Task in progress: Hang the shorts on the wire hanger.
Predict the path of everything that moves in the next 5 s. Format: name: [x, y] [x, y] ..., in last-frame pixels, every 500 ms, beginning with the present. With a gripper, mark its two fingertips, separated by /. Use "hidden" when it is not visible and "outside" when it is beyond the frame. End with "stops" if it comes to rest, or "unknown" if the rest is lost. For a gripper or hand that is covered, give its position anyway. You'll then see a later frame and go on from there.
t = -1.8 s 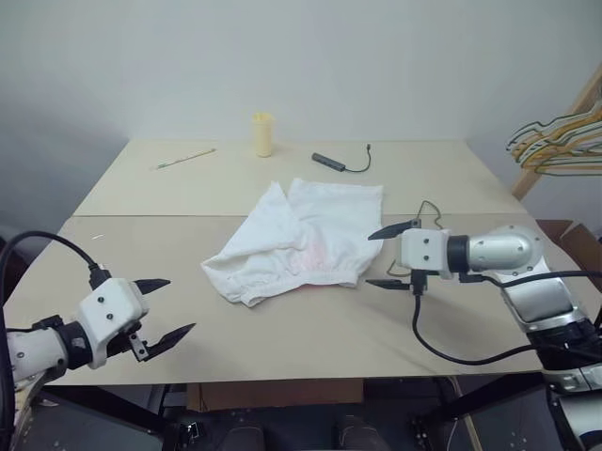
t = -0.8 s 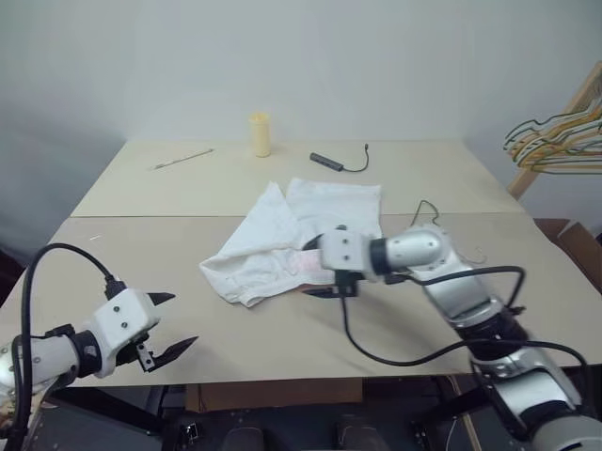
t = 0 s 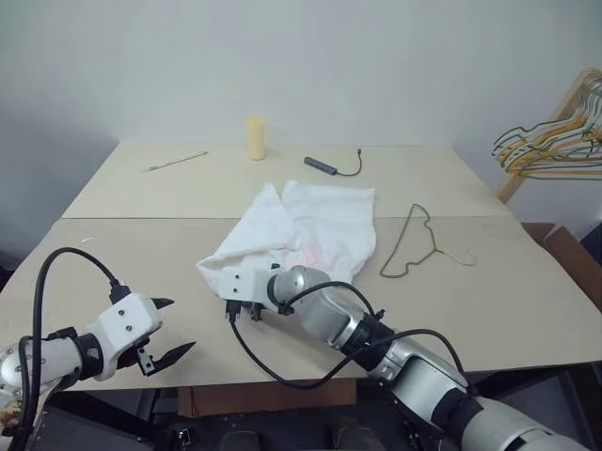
white shorts: [293, 241] [308, 249] [309, 253] [306, 255] [301, 254] [294, 257] [277, 260] [270, 264] [267, 266] stops
green wire hanger: [420, 246] [420, 246] [414, 243] [405, 239] [398, 237] [400, 238] [410, 244] stops
left gripper: [175, 302]/[197, 341] [170, 302]/[192, 342] [226, 262]/[244, 297] [272, 240]/[286, 267] [280, 251]/[287, 261] [237, 249]/[241, 251] [156, 251]/[160, 253] [153, 268]/[157, 270] [82, 236]/[120, 248] [80, 240]/[106, 274] [125, 275]/[127, 300]
right gripper: [229, 290]/[229, 297] [277, 311]/[277, 316] [291, 315]/[293, 318] [298, 317]/[300, 319] [295, 317]/[297, 319] [293, 318]/[295, 320] [289, 319]/[291, 322] stops

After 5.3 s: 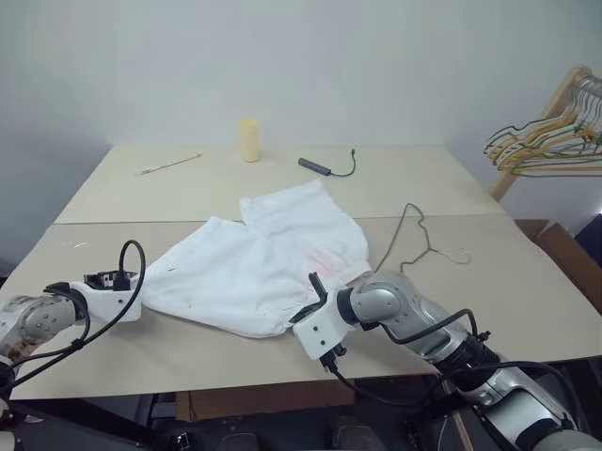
white shorts: [264, 266] [259, 259] [243, 264] [236, 276] [236, 284] [234, 285] [215, 295] [210, 299] stops
green wire hanger: [412, 244] [407, 242] [404, 241] [401, 240] [401, 240] [398, 239] [383, 236] [380, 237] [377, 236] [376, 236] [372, 234]
left gripper: [140, 290]/[141, 296] [141, 301]/[142, 304] [145, 338]/[146, 342] [151, 365]/[152, 373] [142, 358]/[139, 382] [218, 267]/[237, 313] [225, 265]/[242, 310] [222, 264]/[239, 309] [230, 258]/[247, 305] [235, 260]/[251, 308] [236, 260]/[253, 308]
right gripper: [288, 320]/[290, 323] [295, 308]/[297, 311] [310, 297]/[312, 300] [323, 300]/[328, 306] [332, 300]/[355, 317] [330, 257]/[362, 270] [366, 247]/[385, 260] [372, 246]/[388, 250] [351, 242]/[371, 244] [354, 249]/[364, 251] [359, 249]/[363, 250]

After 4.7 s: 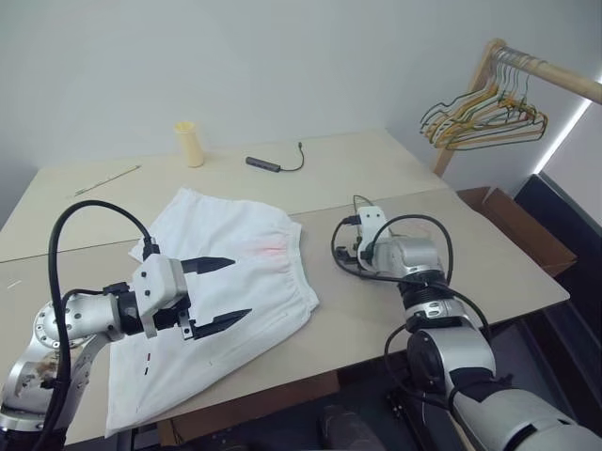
white shorts: [209, 300] [208, 300] [209, 300] [214, 297] [218, 295] stops
green wire hanger: [377, 236] [369, 233] [352, 210] [301, 175] [266, 165] [257, 172] [245, 174] [213, 151] [210, 141] [221, 149] [231, 152]
left gripper: [236, 261]/[252, 309] [237, 260]/[253, 308] [236, 236]/[259, 272] [235, 190]/[249, 201] [235, 170]/[239, 171] [236, 172]/[240, 174] [228, 178]/[231, 180] [190, 164]/[194, 167] [183, 157]/[187, 160] [195, 163]/[198, 166] [208, 172]/[213, 179]
right gripper: [357, 249]/[362, 251] [359, 248]/[363, 250] [351, 238]/[354, 240] [314, 224]/[316, 227] [289, 225]/[290, 228] [285, 232]/[281, 240] [297, 229]/[285, 256] [312, 251]/[307, 281] [301, 259]/[300, 281] [290, 259]/[287, 272] [287, 266]/[286, 269]

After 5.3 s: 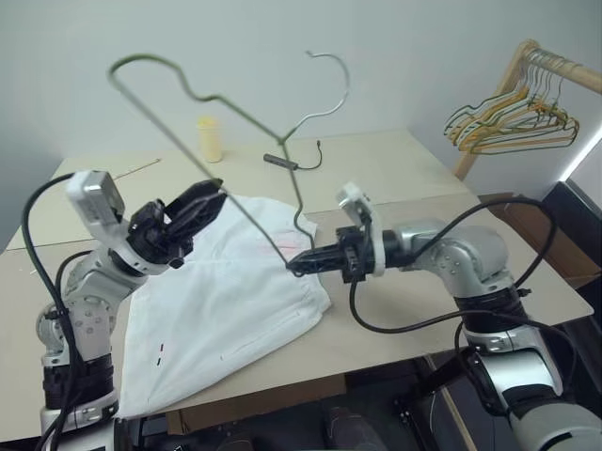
white shorts: [221, 293] [221, 293] [218, 294] [218, 294] [219, 294] [219, 293] [222, 290] [225, 286] [228, 281] [222, 283] [218, 289]
green wire hanger: [240, 148] [339, 215] [363, 252] [375, 266] [364, 262] [353, 257] [340, 247] [329, 232] [318, 218] [295, 216] [275, 225]
left gripper: [222, 179]/[228, 194] [235, 250]/[252, 288] [237, 260]/[252, 299] [234, 265]/[248, 304] [235, 267]/[250, 307] [237, 268]/[251, 309] [236, 264]/[251, 304] [235, 255]/[252, 297] [234, 247]/[252, 289] [226, 214]/[240, 259] [219, 215]/[227, 253]
right gripper: [287, 264]/[286, 267] [358, 289]/[357, 292] [384, 312]/[384, 315] [397, 317]/[398, 319] [390, 313]/[391, 316] [383, 310]/[384, 313] [372, 301]/[373, 304] [361, 286]/[362, 289] [350, 272]/[351, 274] [337, 265]/[337, 268] [327, 267]/[328, 270]

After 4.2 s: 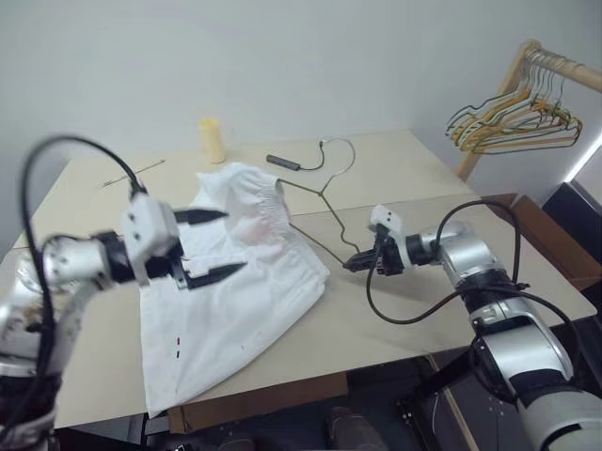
white shorts: [225, 280] [220, 285] [216, 291] [211, 295] [210, 295] [209, 295] [206, 296] [212, 295] [233, 294] [252, 289] [261, 283]
green wire hanger: [307, 210] [287, 220] [268, 229] [251, 236] [250, 237] [245, 224] [242, 213] [241, 218] [238, 225] [242, 226] [250, 223]
left gripper: [229, 214]/[248, 263] [223, 215]/[235, 257] [217, 215]/[222, 250] [211, 216]/[212, 244] [201, 219]/[211, 240] [192, 212]/[206, 229] [187, 204]/[203, 219] [184, 207]/[201, 224] [180, 212]/[198, 229] [187, 211]/[203, 228] [196, 208]/[211, 224]
right gripper: [342, 264]/[343, 267] [333, 266]/[334, 269] [324, 267]/[324, 271] [316, 269]/[316, 272] [314, 261]/[312, 274] [336, 247]/[327, 271] [320, 262]/[306, 281] [307, 275]/[300, 282] [327, 261]/[326, 264] [334, 235]/[334, 238] [320, 222]/[319, 226]

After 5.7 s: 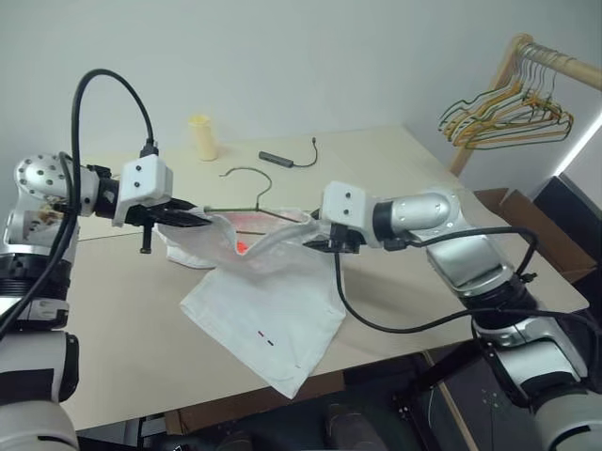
white shorts: [264, 283] [264, 283] [265, 282] [269, 276] [331, 261] [423, 237] [474, 229] [492, 228] [496, 233] [496, 240] [499, 241]
green wire hanger: [253, 222] [255, 224] [258, 221] [278, 206] [394, 189] [516, 183] [571, 154] hidden hidden hidden hidden
left gripper: [198, 207]/[213, 223] [200, 208]/[215, 224] [200, 197]/[214, 219] [203, 151]/[218, 199] [211, 140]/[236, 188] [222, 137]/[245, 185] [219, 128]/[245, 179] [222, 132]/[249, 184] [227, 141]/[252, 193] [229, 144]/[254, 198] [232, 147]/[256, 200]
right gripper: [311, 215]/[302, 244] [309, 224]/[297, 250] [308, 236]/[301, 244] [322, 235]/[318, 240] [403, 227]/[400, 231] [497, 206]/[495, 210] [551, 184]/[549, 189] [586, 179]/[585, 184] [596, 188]/[594, 193] [593, 199]/[591, 204] [599, 198]/[597, 203]

